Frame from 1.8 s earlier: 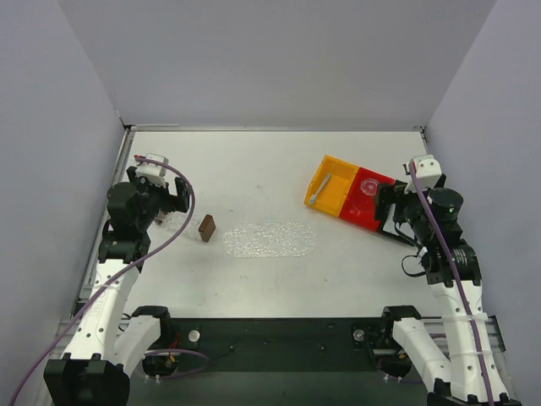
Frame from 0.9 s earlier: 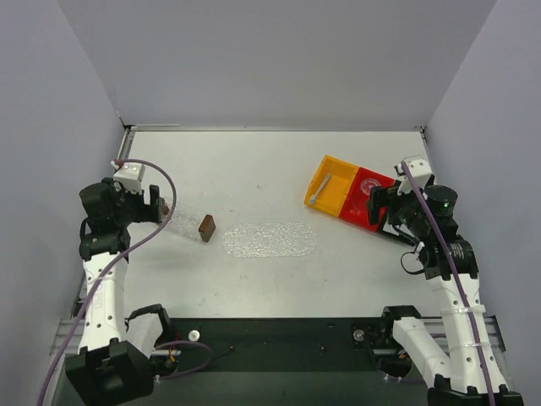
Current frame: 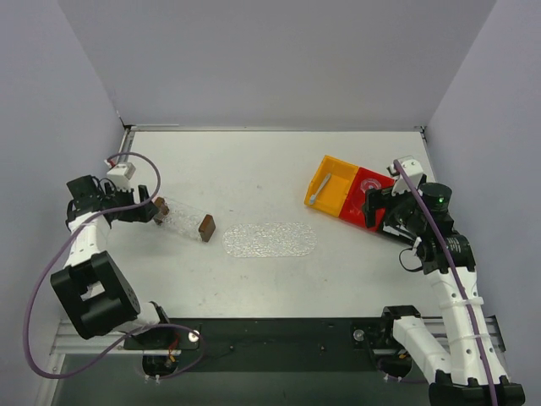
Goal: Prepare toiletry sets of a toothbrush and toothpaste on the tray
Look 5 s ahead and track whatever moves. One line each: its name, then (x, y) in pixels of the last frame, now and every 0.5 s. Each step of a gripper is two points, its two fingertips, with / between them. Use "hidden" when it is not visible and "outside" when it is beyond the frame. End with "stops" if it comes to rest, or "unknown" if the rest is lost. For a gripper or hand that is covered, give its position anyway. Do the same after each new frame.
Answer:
clear holder with brown wooden ends: (183, 219) (183, 219) (183, 220) (183, 222) (186, 223) (201, 220) (229, 222) (239, 221) (243, 223) (247, 227) (250, 230)
robot's left gripper: (139, 207)/(160, 210) (146, 201)/(168, 206) (149, 207)/(169, 212) (157, 208)/(168, 211) (154, 210)/(166, 212) (168, 208)/(179, 210) (200, 210)/(211, 211) (208, 214)/(220, 214) (212, 221)/(224, 220) (217, 226)/(230, 225) (217, 229)/(230, 227)

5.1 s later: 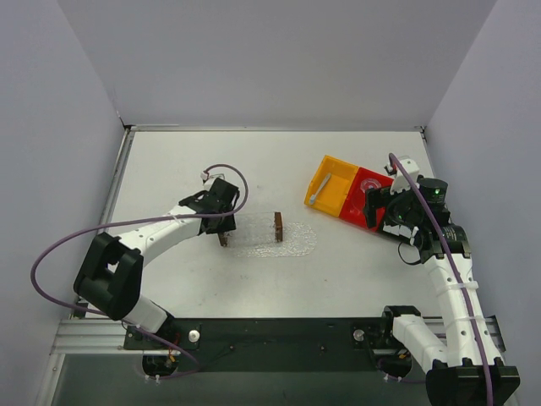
robot's left gripper: (217, 229)/(230, 227) (220, 228)/(232, 226) (222, 231)/(234, 229) (224, 231)/(237, 230) (224, 233)/(236, 232) (224, 232)/(237, 231) (225, 232)/(237, 231) (224, 230)/(242, 228) (224, 227)/(244, 225) (222, 222)/(242, 220) (215, 207)/(236, 208)
robot's right gripper: (363, 210)/(393, 201) (363, 210)/(393, 201) (363, 210)/(393, 201) (363, 210)/(393, 201) (363, 210)/(393, 201) (363, 210)/(393, 201) (363, 210)/(393, 201) (363, 210)/(393, 201) (363, 210)/(393, 201) (361, 212)/(389, 202) (332, 228)/(353, 211)

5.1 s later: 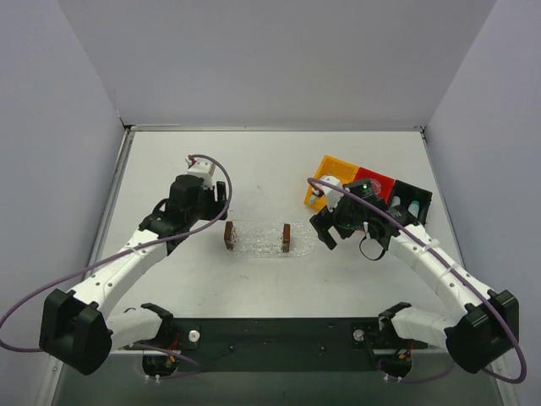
robot's left gripper: (207, 202)/(229, 204) (194, 194)/(217, 197) (186, 192)/(210, 194) (185, 193)/(209, 194) (185, 193)/(209, 194) (185, 191)/(210, 193) (192, 192)/(216, 196) stops
robot's right gripper: (320, 237)/(338, 217) (298, 250)/(311, 227) (289, 251)/(301, 228) (285, 244)/(297, 222) (290, 239)/(303, 216) (321, 213)/(342, 194) (348, 202)/(373, 190) (356, 196)/(380, 189) (358, 196)/(381, 189) (357, 198)/(377, 192) (362, 197)/(376, 193)

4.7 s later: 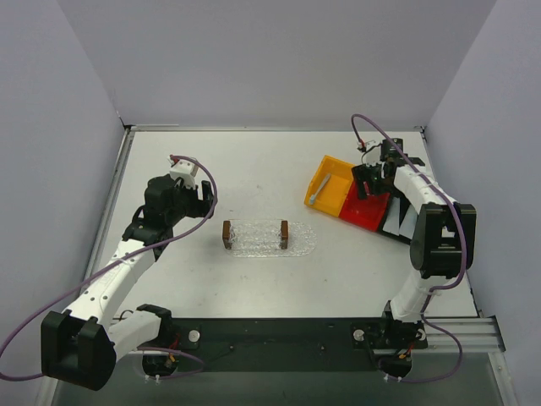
clear plastic cup: (368, 191) (368, 191) (369, 184) (340, 182) (315, 185) (303, 193) (299, 195) (298, 197) (298, 195) (298, 193) (299, 189)
robot's left gripper: (193, 194)/(217, 199) (194, 195)/(217, 199) (198, 192)/(221, 199) (237, 183)/(256, 200) (264, 176)/(281, 199) (276, 178)/(290, 202) (286, 189)/(293, 202) (287, 194)/(287, 195) (281, 195)/(282, 197) (282, 185)/(284, 187) (283, 188)/(284, 190)
robot's right gripper: (359, 198)/(376, 192) (364, 197)/(378, 193) (367, 185)/(382, 181) (349, 175)/(361, 172) (327, 188)/(330, 186) (316, 196)/(315, 195) (311, 199)/(310, 198) (312, 201)/(310, 202) (322, 194)/(323, 195) (337, 201)/(346, 196) (327, 209)/(337, 201)

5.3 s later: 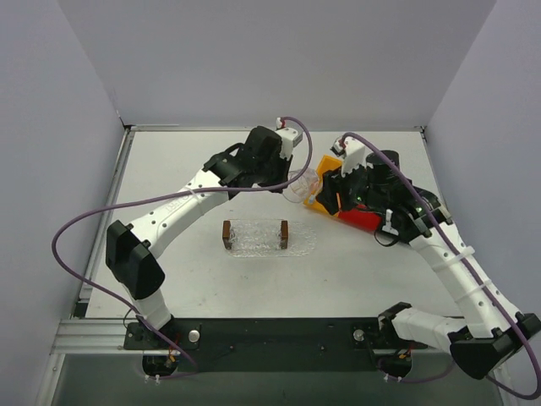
clear plastic cup: (301, 185) (301, 179) (300, 182) (299, 183) (295, 191) (288, 210) (276, 203) (279, 195) (281, 191) (281, 184) (281, 173)
robot's left gripper: (285, 183)/(287, 184) (288, 181)/(290, 181) (287, 182)/(289, 182) (286, 185)/(288, 185) (282, 185)/(294, 186) (275, 173)/(295, 182) (257, 177)/(274, 184) (257, 181)/(272, 185) (269, 194)/(278, 196) (279, 188)/(280, 188) (275, 178)/(275, 178)
robot's right gripper: (317, 197)/(329, 190) (310, 184)/(323, 176) (305, 182)/(317, 176) (305, 182)/(311, 179) (311, 179)/(314, 178) (317, 181)/(317, 181) (320, 186)/(322, 185) (311, 194)/(315, 192) (315, 197)/(318, 195) (318, 197)/(322, 195) (335, 192)/(340, 190)

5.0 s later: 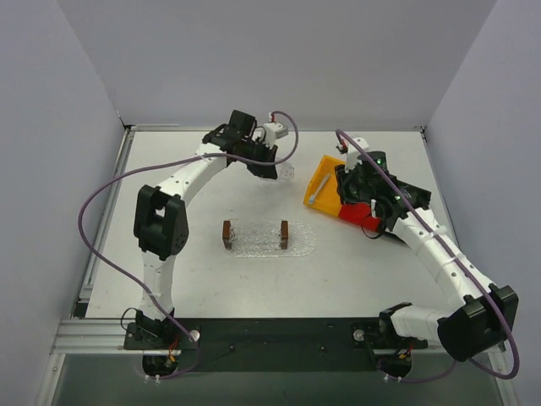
clear plastic cup: (281, 173) (311, 197) (305, 226) (306, 231) (308, 234) (308, 235) (308, 236) (305, 238) stops
robot's left gripper: (277, 177)/(277, 177) (304, 202)/(304, 203) (300, 227)/(300, 228) (301, 232)/(301, 232) (302, 237)/(302, 237) (303, 238)/(303, 238) (302, 238)/(302, 238) (301, 240)/(301, 240) (298, 240)/(298, 240) (299, 237)/(298, 243) (303, 225)/(299, 243)
robot's right gripper: (339, 191)/(344, 189) (382, 196)/(388, 195) (393, 209)/(399, 209) (390, 211)/(397, 211) stops

